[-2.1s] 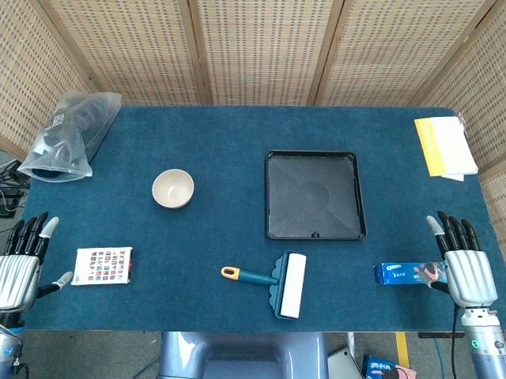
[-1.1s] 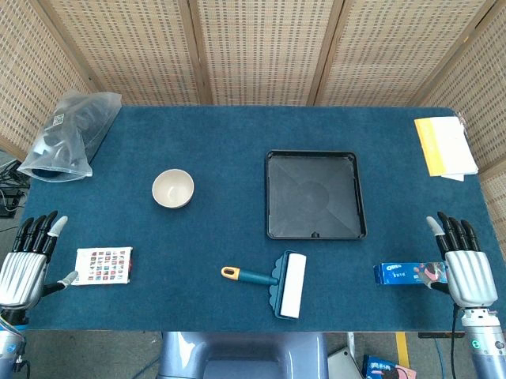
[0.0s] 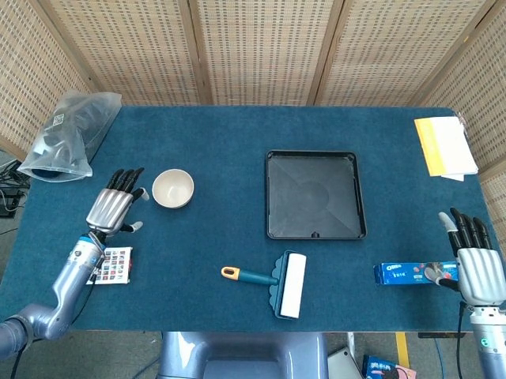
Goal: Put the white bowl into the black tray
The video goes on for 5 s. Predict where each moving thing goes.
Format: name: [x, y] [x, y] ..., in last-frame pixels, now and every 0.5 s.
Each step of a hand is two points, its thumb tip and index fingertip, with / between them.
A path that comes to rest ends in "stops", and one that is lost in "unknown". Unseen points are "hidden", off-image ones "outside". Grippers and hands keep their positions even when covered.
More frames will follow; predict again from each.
white bowl: [173, 189] [173, 189] [173, 189] [174, 188] [181, 185] [201, 185] [231, 188] [242, 194] [240, 200] [236, 206] [236, 207]
left robot hand: [142, 223]/[148, 198] [153, 217]/[160, 194] [161, 212]/[166, 197] [166, 206]/[169, 197] [170, 201]/[173, 195] [186, 196]/[190, 189] [216, 199]/[220, 192] [228, 204]/[233, 197] [221, 213]/[233, 193] [207, 224]/[230, 185] [146, 228]/[157, 178]
right robot hand: [426, 271]/[440, 213] [429, 268]/[445, 212] [432, 265]/[452, 211] [434, 265]/[455, 210] [435, 265]/[457, 209] [439, 264]/[461, 208] [445, 263]/[470, 208] [446, 263]/[470, 208] [444, 264]/[467, 208] [441, 264]/[464, 208] [435, 265]/[455, 211]

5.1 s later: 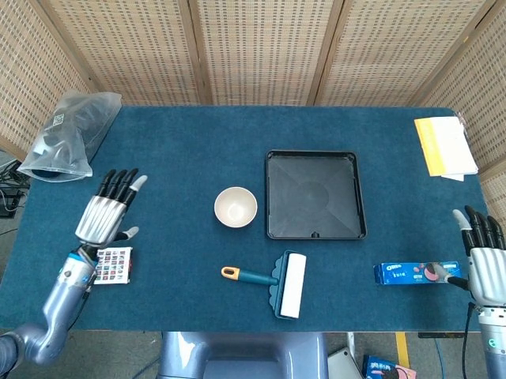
white bowl: [236, 207] [236, 207] [236, 207] [236, 207] [236, 207] [236, 207] [236, 207] [236, 207] [234, 205] [247, 203] [247, 201]
left robot hand: [138, 229]/[146, 177] [91, 257]/[86, 201] [87, 259]/[81, 204] [87, 256]/[80, 201] stops
right robot hand: [434, 265]/[454, 211] [416, 258]/[427, 206] [358, 237]/[353, 194] [282, 228]/[269, 193] [252, 237]/[239, 208] [243, 239]/[231, 213] [243, 236]/[233, 211] [244, 232]/[236, 208] [241, 226]/[236, 208] stops

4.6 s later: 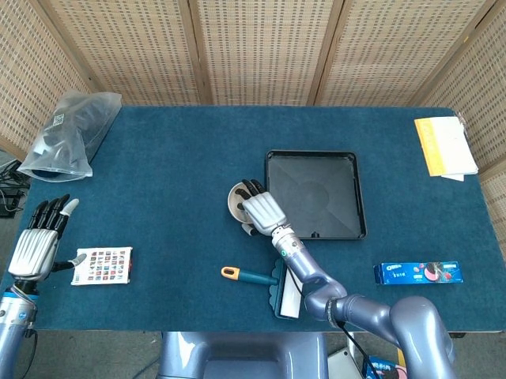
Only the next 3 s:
white bowl: [247, 203] [247, 200] [255, 181] [302, 179] [319, 185] [323, 190] [323, 191]
right robot hand: [243, 225]/[239, 208] [242, 222]/[238, 205] [257, 205]/[252, 188] [300, 203]/[296, 185] [316, 208]/[313, 189] [321, 213]/[316, 193] [323, 216]/[311, 183]

